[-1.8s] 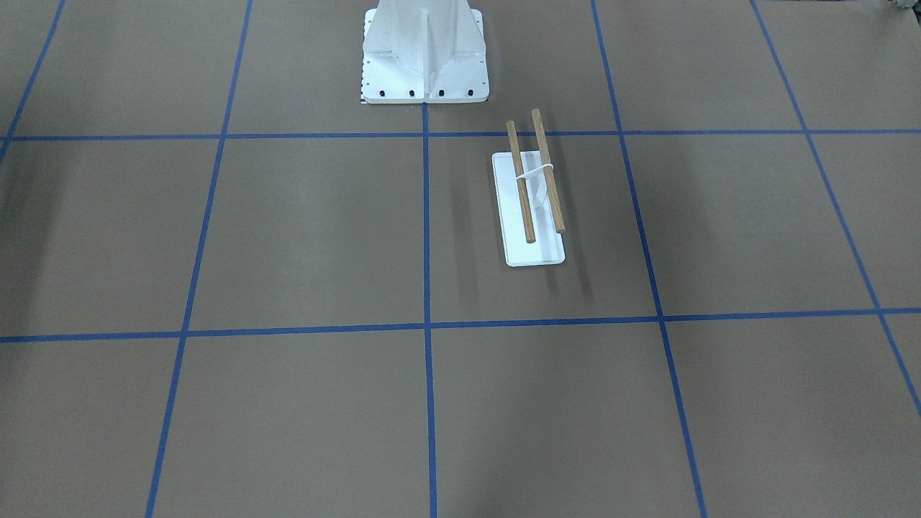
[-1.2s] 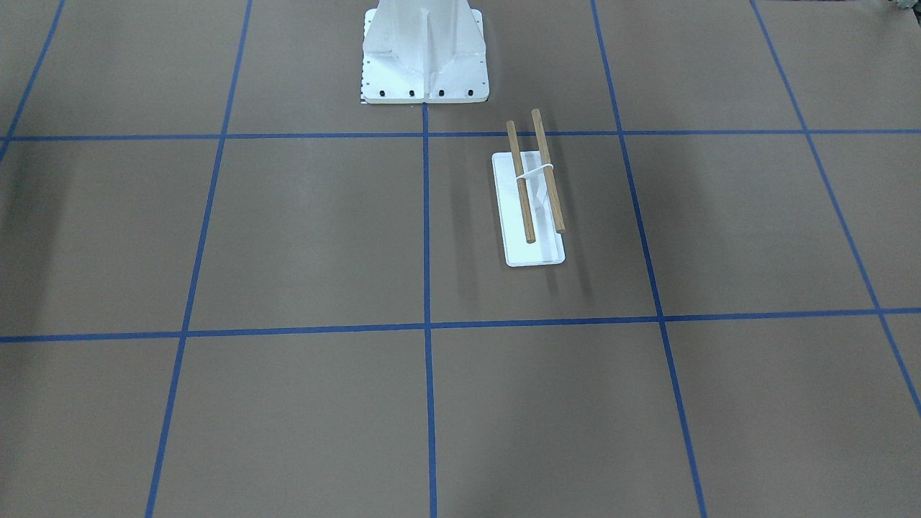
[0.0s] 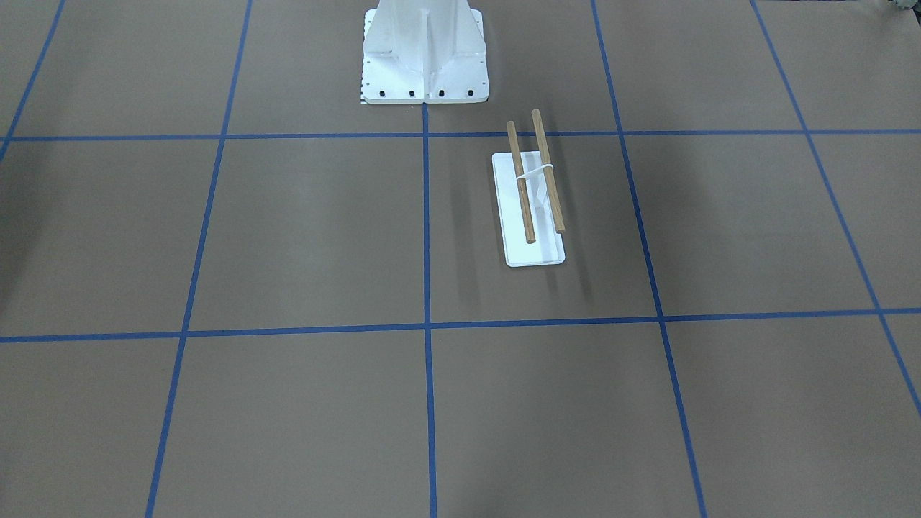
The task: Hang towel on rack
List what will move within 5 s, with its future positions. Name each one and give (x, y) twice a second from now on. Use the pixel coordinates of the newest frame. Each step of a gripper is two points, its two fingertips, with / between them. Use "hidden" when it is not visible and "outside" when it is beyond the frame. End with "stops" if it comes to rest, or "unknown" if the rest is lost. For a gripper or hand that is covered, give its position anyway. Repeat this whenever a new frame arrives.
robot's left gripper: outside outside outside outside outside outside outside outside outside outside (898, 283)/(848, 281)

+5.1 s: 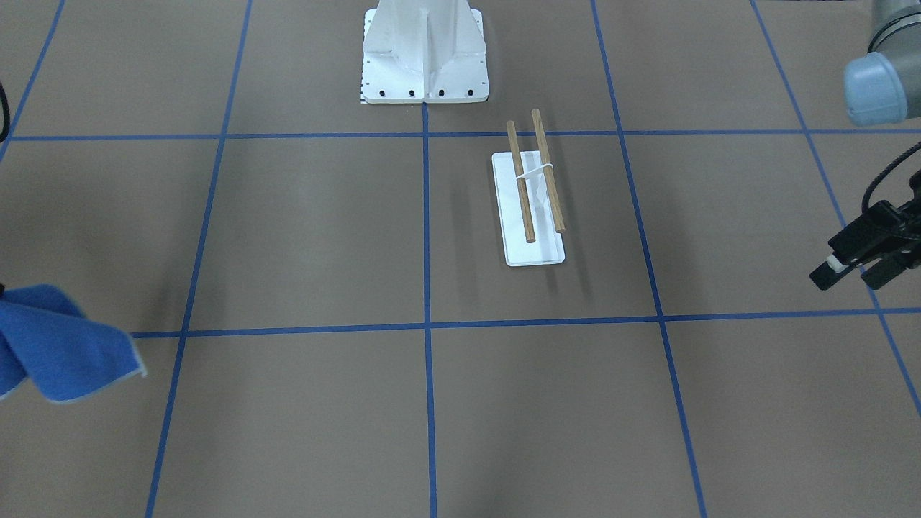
blue towel: (58, 345) (156, 297) (254, 249) (318, 221) (348, 211) (366, 194) (374, 182) (381, 173) (386, 171) (390, 168) (419, 201)
robot's left gripper: (871, 285)/(822, 284) (711, 247)/(671, 256) (592, 213)/(562, 229) (528, 217)/(503, 226) (482, 207)/(463, 209) (457, 205)/(449, 199) (448, 197)/(447, 187) (439, 191)/(446, 179) (434, 186)/(441, 176) (436, 179)/(436, 179) (440, 178)/(441, 178)
robot's right gripper: outside (153, 215)/(151, 216) (241, 176)/(239, 177) (292, 159)/(290, 160) (322, 145)/(320, 146) (343, 123)/(341, 124) (354, 106)/(352, 107) (363, 98)/(361, 99) (374, 92)/(372, 93) (375, 86)/(373, 87) (400, 77)/(354, 103)

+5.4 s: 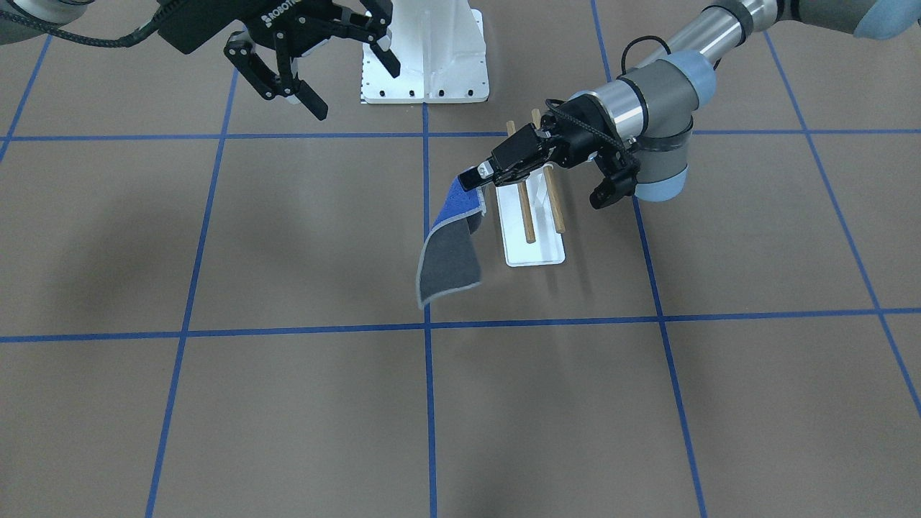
blue towel: (453, 245) (473, 225) (493, 205) (511, 191) (528, 180) (534, 178) (531, 180) (526, 184) (521, 187) stops
robot's left gripper: (460, 184)/(460, 183) (489, 167)/(489, 167) (528, 155)/(528, 155) (568, 136)/(568, 136) (588, 134)/(588, 134) (605, 135)/(605, 135) (615, 146)/(618, 140) (632, 157)/(644, 131) (688, 182)/(707, 152) (785, 254)/(784, 227) (887, 299)/(857, 284)
robot's right gripper: (397, 75)/(330, 115) (386, 86)/(320, 124) (363, 100)/(298, 134) (317, 123)/(253, 151) (271, 148)/(206, 172) (254, 158)/(189, 180) (251, 160)/(186, 182) (251, 160)/(186, 182) (242, 164)/(177, 184) (181, 183)/(114, 200) (84, 210)/(12, 223)

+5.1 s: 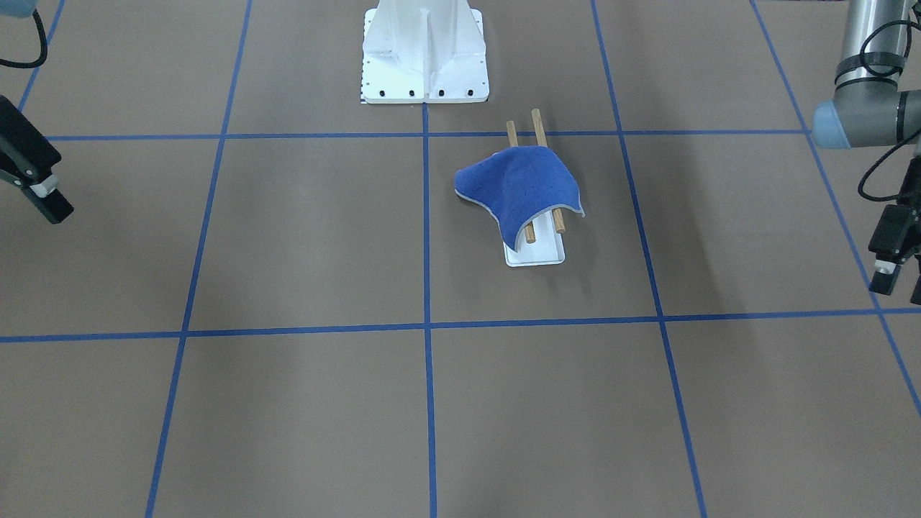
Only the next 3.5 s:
robot's left gripper: (913, 307)/(876, 295) outside outside outside/(905, 226) outside/(903, 206) outside/(901, 202) outside/(891, 199) outside/(893, 203)
robot's right gripper: (64, 218)/outside outside outside outside outside outside outside outside

